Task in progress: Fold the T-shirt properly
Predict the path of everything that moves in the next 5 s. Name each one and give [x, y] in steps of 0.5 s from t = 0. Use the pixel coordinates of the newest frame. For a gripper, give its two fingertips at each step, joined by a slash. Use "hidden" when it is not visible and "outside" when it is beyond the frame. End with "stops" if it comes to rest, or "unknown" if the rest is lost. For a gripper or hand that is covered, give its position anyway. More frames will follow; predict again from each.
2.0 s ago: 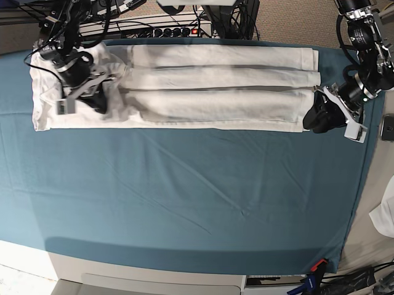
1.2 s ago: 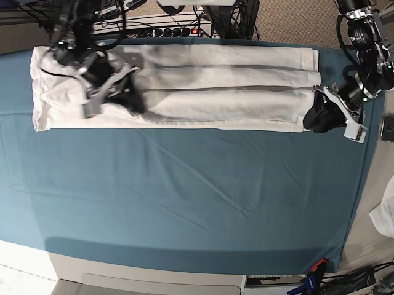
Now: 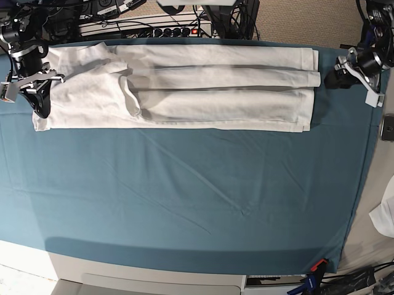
white T-shirt: [174, 87] [174, 87] [174, 87] [174, 87] [173, 87] [172, 87] [172, 87] [171, 87] [138, 87] [119, 87] [120, 86]
robot's left gripper: [341, 87]/[330, 88] [338, 89]/[326, 89] [333, 92]/[322, 93] [334, 103]/[323, 104] [295, 95]/[284, 94] [296, 94]/[285, 93] [307, 95]/[297, 95] [295, 98]/[294, 97] [209, 85]/[208, 83] [131, 84]/[130, 81] [131, 93]/[128, 86]

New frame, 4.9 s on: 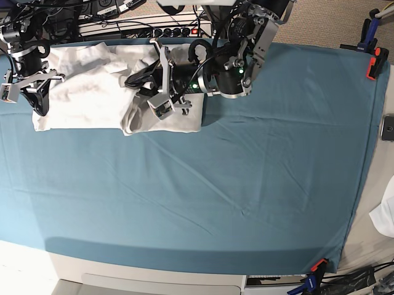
white T-shirt: [119, 87] [122, 85] [122, 85] [122, 85] [123, 85] [123, 85] [123, 85] [126, 85] [138, 87] [151, 88] [159, 88]
robot's left gripper: [131, 88]/[130, 85] [133, 97]/[126, 84] [185, 105]/[184, 104] [196, 104]/[192, 97] [196, 103]/[192, 97] [196, 103]/[192, 97] [196, 103]/[192, 97] [208, 112]/[203, 106] [214, 116]/[209, 110] [221, 115]/[216, 109] [220, 115]/[216, 109]
robot's right gripper: [50, 109]/[50, 109] [50, 109]/[50, 109] [29, 112]/[13, 108] [21, 103]/[13, 96] [33, 94]/[30, 86] [49, 96]/[44, 90] [50, 96]/[47, 92] [57, 102]/[57, 102] [98, 93]/[97, 93] [161, 93]/[160, 94] [184, 91]/[183, 92]

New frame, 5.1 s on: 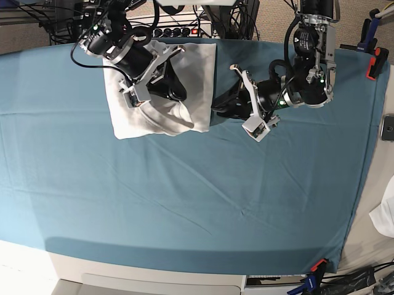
robot's left gripper: [220, 115]/[216, 109] [220, 115]/[216, 109] [221, 116]/[215, 108] [221, 116]/[215, 108] [221, 116]/[215, 108] [220, 114]/[213, 106] [220, 114]/[213, 106] [220, 114]/[213, 106] [205, 96]/[201, 87] [217, 88]/[205, 74] [177, 65]/[165, 49]
robot's right gripper: [187, 90]/[185, 91] [191, 91]/[185, 95] [202, 103]/[197, 107] [134, 138]/[128, 140] [97, 113]/[97, 113] [77, 99]/[77, 99] [93, 83]/[93, 83] [125, 82]/[124, 83] [119, 85]/[119, 85] [115, 90]/[114, 90] [114, 90]/[114, 90]

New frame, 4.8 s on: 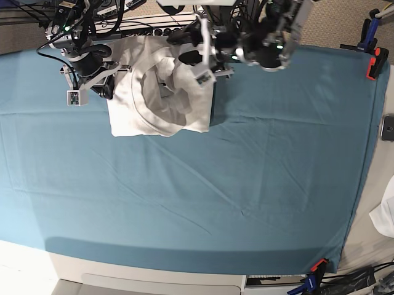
robot's left gripper: [182, 60]/[171, 43] [179, 67]/[168, 53] [169, 57]/[168, 55] [195, 67]/[194, 65] [195, 52]/[194, 49] [199, 58]/[198, 56] [208, 76]/[201, 65] [184, 76]/[184, 75] [182, 68]/[181, 67] [188, 69]/[187, 68] [191, 70]/[191, 70]
robot's right gripper: [114, 90]/[114, 90] [114, 90]/[114, 90] [114, 90]/[114, 90] [113, 91]/[113, 91] [111, 89]/[110, 89] [119, 88]/[119, 88] [119, 88]/[119, 88] [119, 89]/[119, 89] [119, 93]/[119, 93] [115, 102]/[115, 102] [130, 114]/[130, 114]

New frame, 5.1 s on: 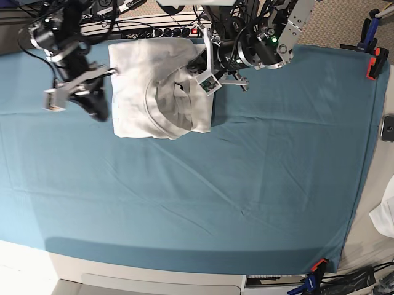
robot's left gripper: [191, 70]/[191, 70] [191, 70]/[191, 70] [191, 70]/[191, 70] [191, 70]/[191, 69] [191, 70]/[191, 69] [202, 76]/[201, 75] [203, 76]/[202, 76] [206, 79]/[200, 73] stops
robot's right gripper: [115, 114]/[115, 114] [121, 119]/[121, 119] [117, 119]/[117, 119] [111, 123]/[111, 123] [148, 122]/[147, 122] [140, 119]/[139, 119] [142, 122]/[142, 122] [109, 141]/[101, 139] [108, 125]/[103, 122] [125, 124]/[119, 122] [127, 124]/[123, 122]

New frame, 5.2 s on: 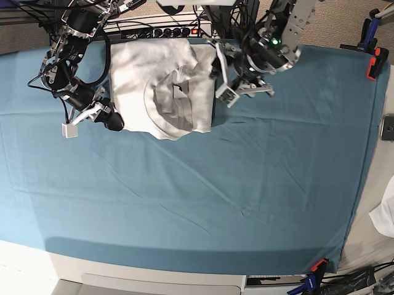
robot's left gripper: [226, 90]/[213, 79] [238, 74]/[225, 67] [235, 61]/[222, 54] [222, 65]/[210, 59] [198, 41]/[198, 41] [204, 45]/[194, 37] [228, 40]/[218, 31] [235, 58]/[225, 50] [220, 61]/[209, 53] [224, 64]/[213, 56] [211, 59]/[200, 52]

